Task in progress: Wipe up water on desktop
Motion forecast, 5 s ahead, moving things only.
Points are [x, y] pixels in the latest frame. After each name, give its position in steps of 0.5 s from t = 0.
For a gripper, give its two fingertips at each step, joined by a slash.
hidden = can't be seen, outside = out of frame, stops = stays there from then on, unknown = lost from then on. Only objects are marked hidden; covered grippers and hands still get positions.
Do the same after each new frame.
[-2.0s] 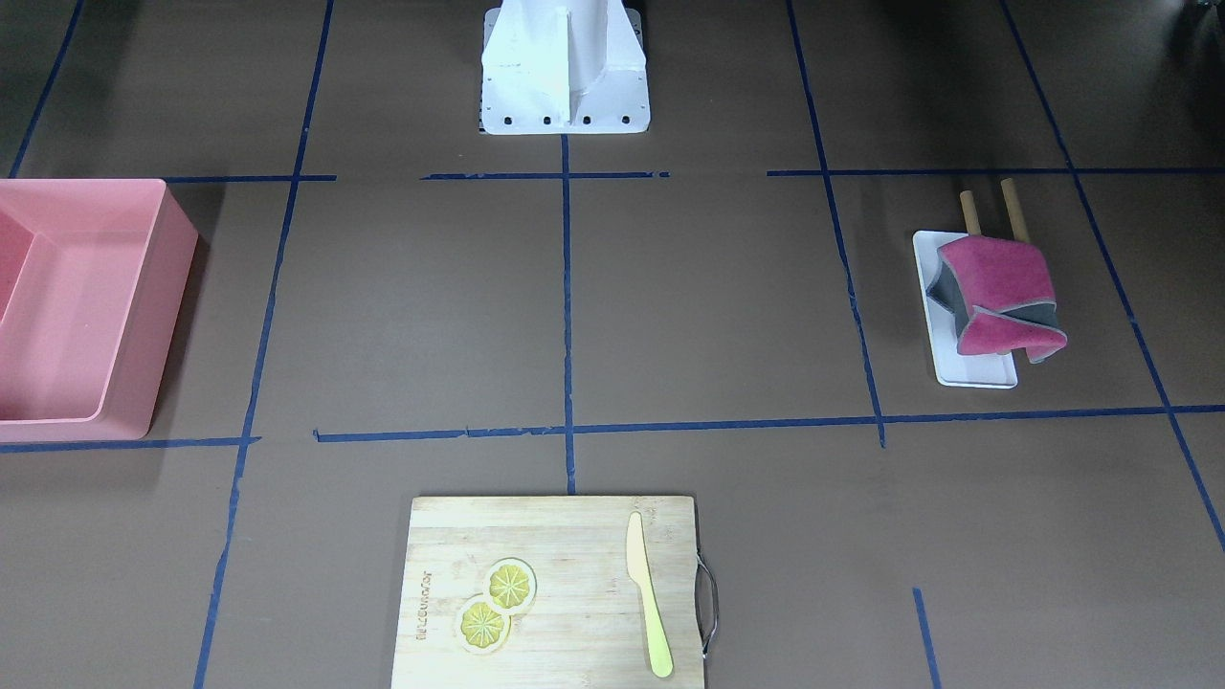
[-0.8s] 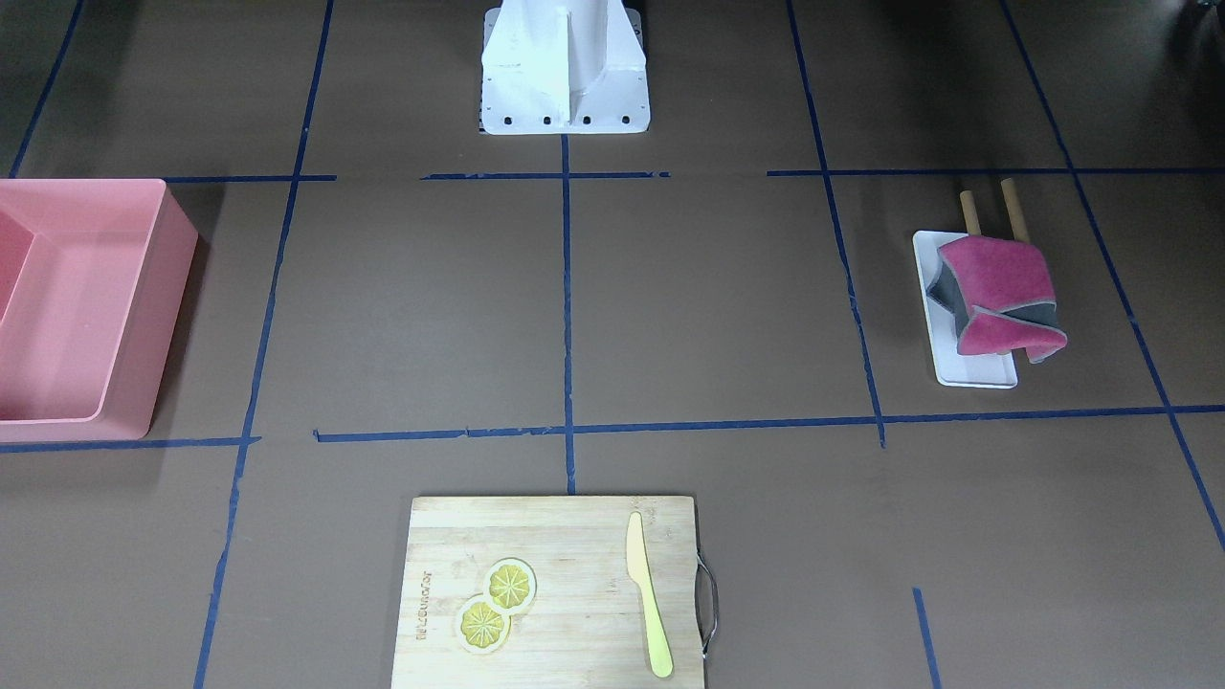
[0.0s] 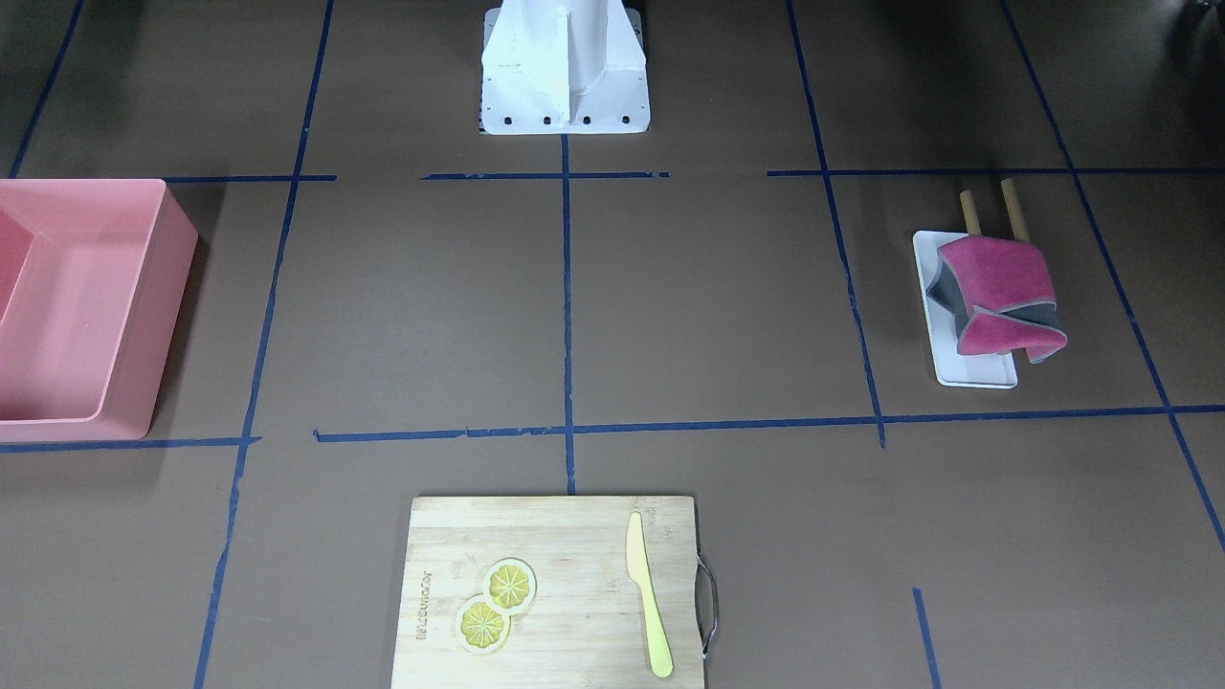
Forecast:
robot's left gripper: outside outside outside [1204, 282]/[1146, 274] [1121, 283]/[1069, 276] [1085, 302]/[1036, 295] [1080, 303]/[1036, 297] [1074, 304]/[1036, 299] [1069, 304]/[1033, 299] [1065, 304]/[1033, 300] [1059, 304]/[1035, 301]

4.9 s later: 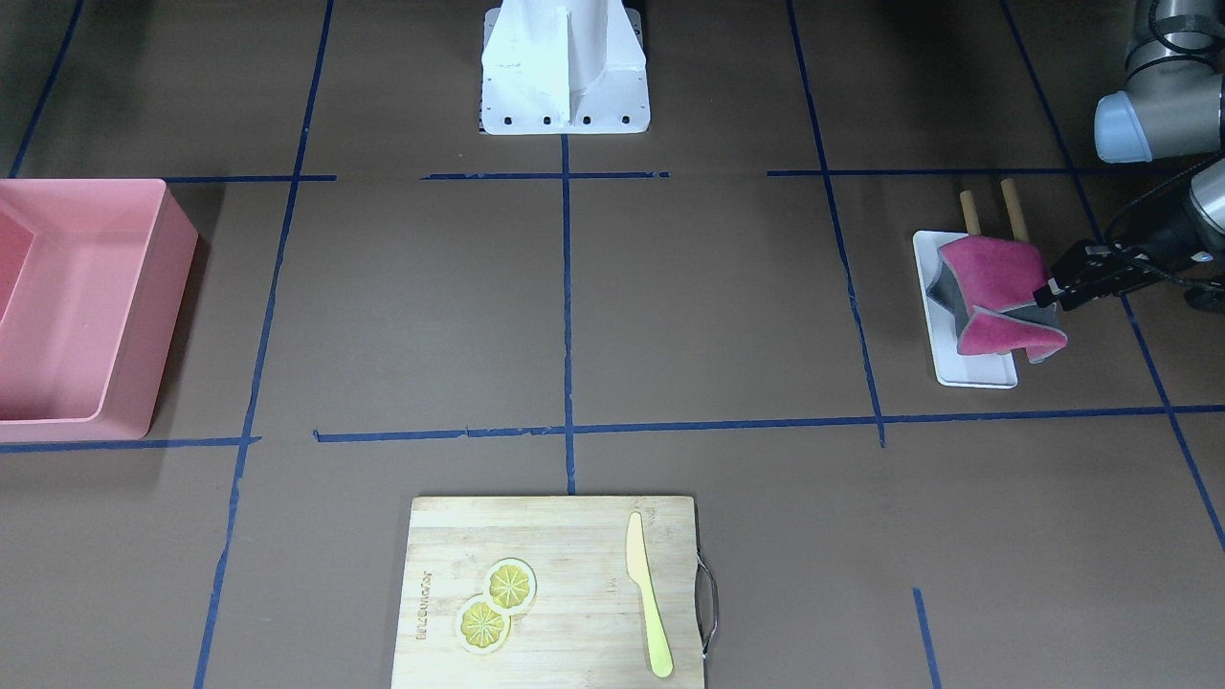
pink and grey cloth: [997, 297] [998, 298] [1000, 298] [1013, 287] [1027, 276] [999, 314] [953, 356] [845, 340] [738, 325] [633, 306] [582, 234]
robot's left gripper: [1061, 304]/[1034, 301] [1050, 303]/[1039, 302] [1047, 302]/[1042, 301] [1040, 282]/[1038, 282] [1085, 261]/[1084, 260] [1088, 294]/[1087, 294] [1000, 350]/[998, 351] [846, 354]/[844, 355] [738, 334]/[736, 335] [655, 285]/[653, 286] [594, 198]/[592, 199]
robot's right gripper: outside outside outside outside outside outside outside [313, 259]/[220, 288] [527, 176]/[446, 214] [571, 153]/[497, 194] [578, 152]/[506, 191]

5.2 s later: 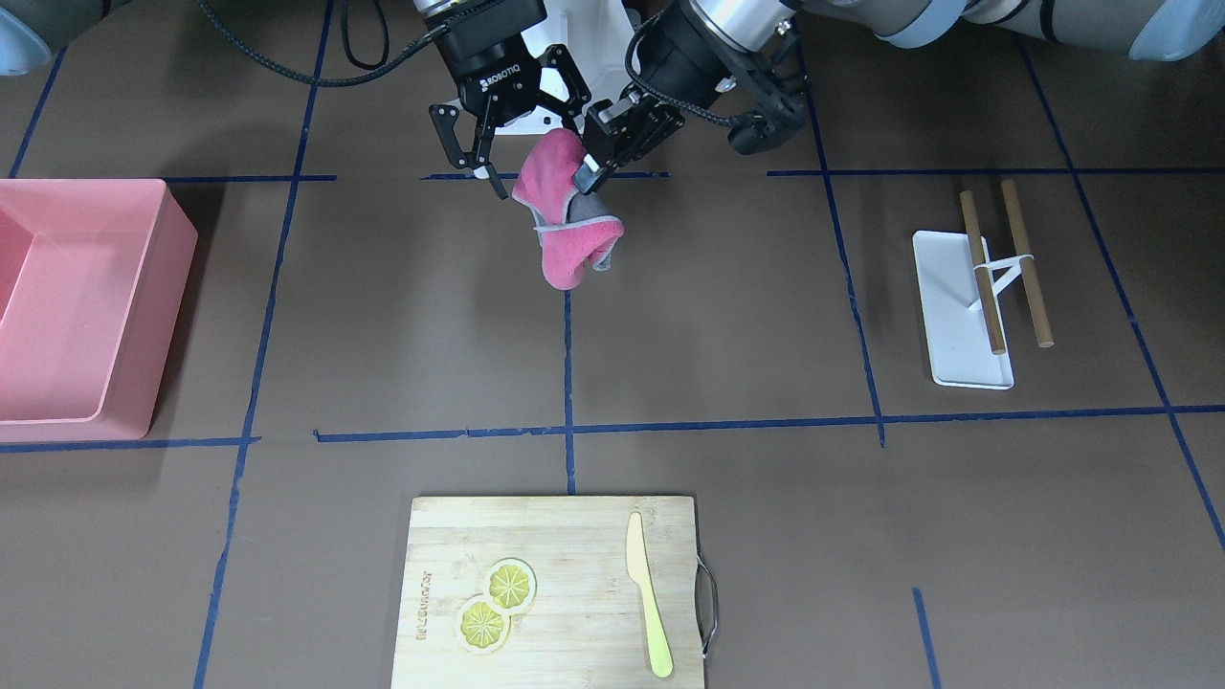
pink and grey cloth: [565, 209] [564, 209] [563, 209] [563, 209] [531, 204] [497, 200] [475, 203] [470, 219] [466, 234] [446, 264] [423, 292]
robot's left gripper: [582, 187]/[580, 187] [572, 179]/[570, 179] [571, 182]/[569, 183] [571, 185]/[569, 186] [586, 180]/[559, 183] [636, 184]/[579, 189] [771, 194]/[701, 198] [896, 189]/[820, 188] [1005, 204]/[923, 201] [1034, 212]/[951, 210] [1038, 212]/[955, 209]
robot's right gripper: [581, 150]/[509, 189] [581, 150]/[513, 187] [567, 167]/[538, 184] [555, 173]/[553, 175] [554, 173]/[553, 174] [539, 174]/[537, 175] [461, 150]/[458, 150] [429, 146]/[427, 146] [461, 188]/[459, 189] [450, 223]/[448, 223] [394, 287]/[392, 286]

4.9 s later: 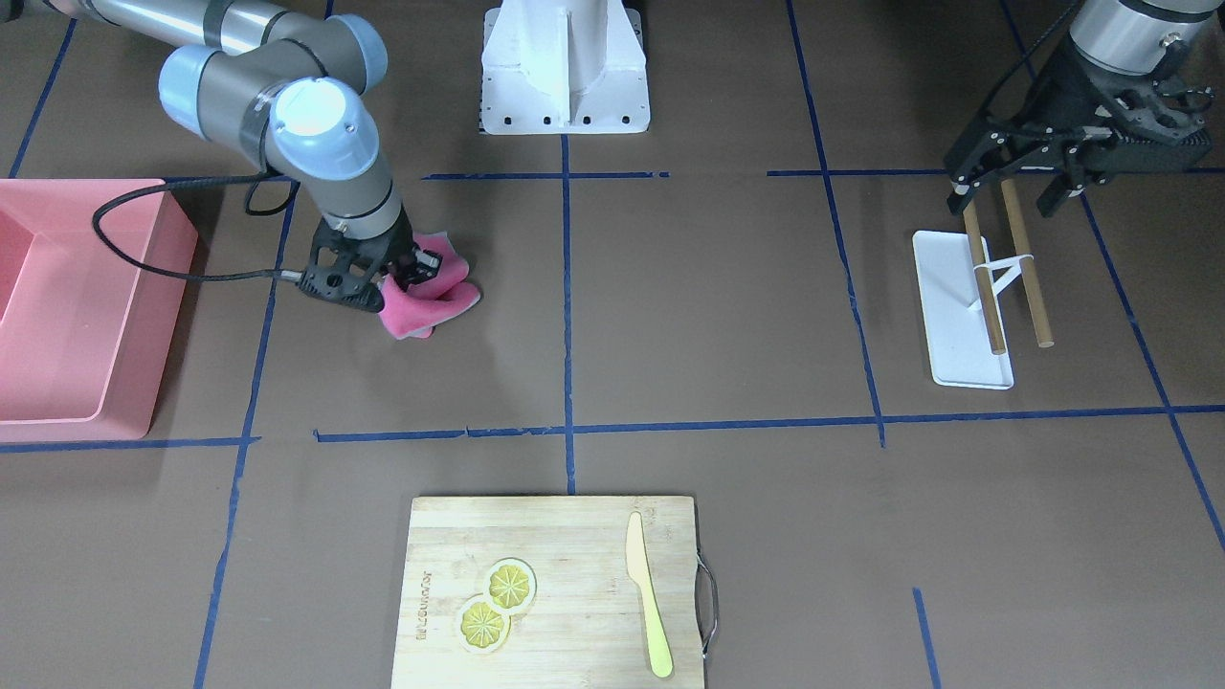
pink and grey cloth: [429, 289] [404, 304] [379, 319] [388, 303] [434, 253] [434, 251] [394, 292] [353, 333] [306, 333] [249, 285] [151, 288]
robot's left gripper: [1037, 212]/[954, 210] [1041, 211]/[958, 209] [1052, 214]/[968, 212] [1149, 249]/[1059, 246] outside/[1158, 291] outside/[1201, 298] stops
robot's right gripper: [407, 274]/[405, 273] [330, 333]/[328, 332] [321, 328]/[319, 327] [379, 277]/[377, 276] [442, 204]/[440, 204] [449, 195]/[447, 195] [390, 267]/[388, 267] [342, 310]/[340, 309] [313, 328]/[311, 327] [236, 242]/[233, 242] [22, 205]/[19, 205]

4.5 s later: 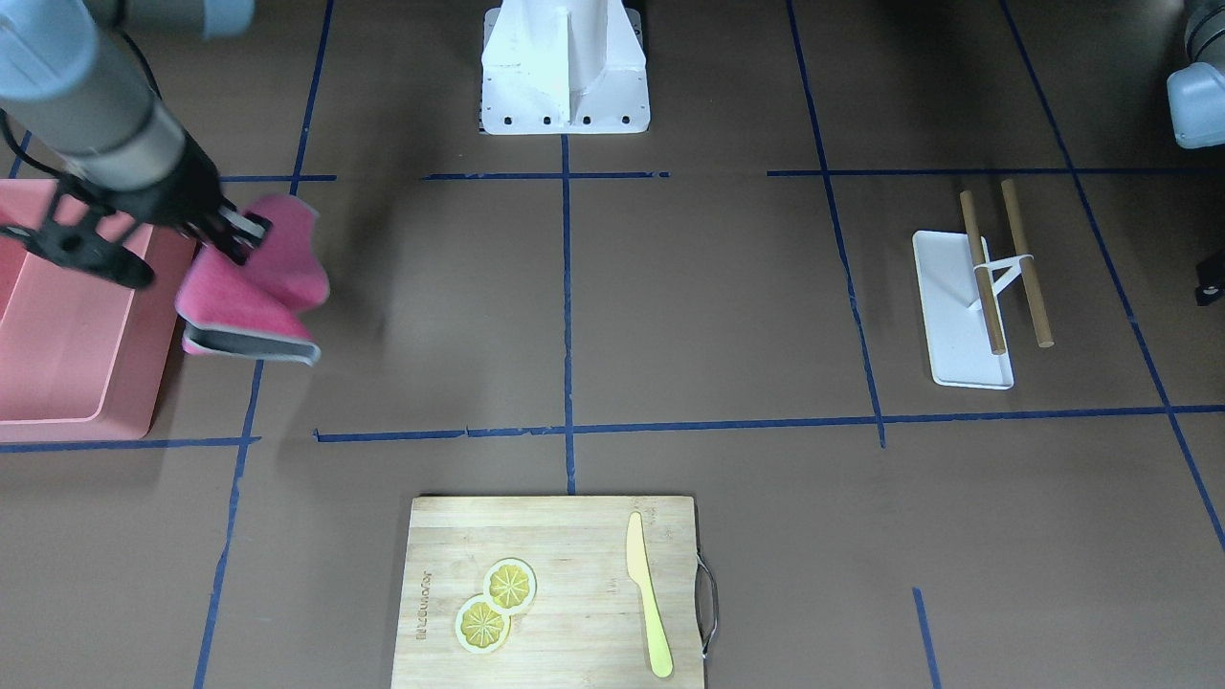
pink and grey cloth: [255, 285] [156, 288] [58, 291] [23, 306] [54, 332] [69, 344] stops
robot's left gripper: outside/[1202, 299] outside/[1205, 295] outside/[1223, 278] outside outside outside outside stops
robot's right gripper: [246, 247]/[243, 247] [35, 206]/[32, 205] outside outside outside outside outside outside outside outside outside

